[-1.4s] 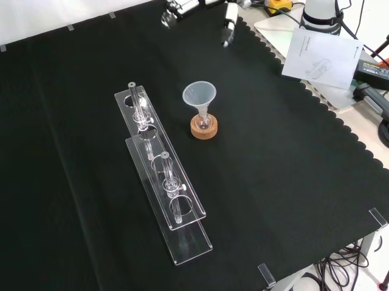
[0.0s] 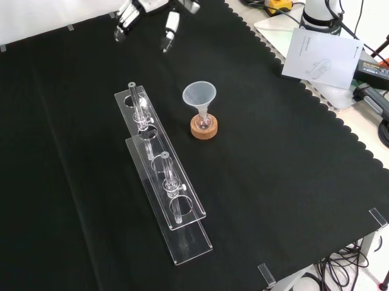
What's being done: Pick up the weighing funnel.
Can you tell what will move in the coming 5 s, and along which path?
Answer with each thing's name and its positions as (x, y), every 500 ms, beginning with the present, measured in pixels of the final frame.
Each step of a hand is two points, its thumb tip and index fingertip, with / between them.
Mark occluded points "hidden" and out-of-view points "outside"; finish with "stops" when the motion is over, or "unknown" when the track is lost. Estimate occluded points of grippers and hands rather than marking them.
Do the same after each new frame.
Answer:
white five-fingered robot hand: (165, 50)/(119, 41) (161, 68)/(118, 63) (159, 82)/(118, 81) (159, 88)/(119, 88) (160, 93)/(121, 93) (159, 98)/(123, 98) (158, 101)/(124, 101) (156, 102)/(123, 102) (155, 103)/(123, 103) stops

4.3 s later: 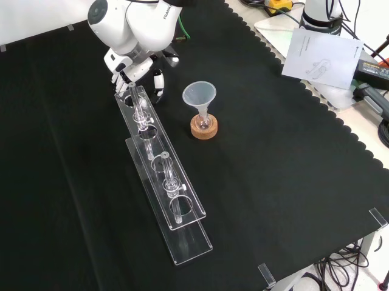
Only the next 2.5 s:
small glass weighing funnel: (143, 104) (143, 104) (143, 104) (143, 102) (144, 93) (144, 79)
white five-fingered robot hand: (154, 103)/(122, 103) (153, 103)/(123, 103) (152, 104)/(124, 103) (152, 102)/(129, 102) (154, 93)/(129, 91) (155, 80)/(130, 76)

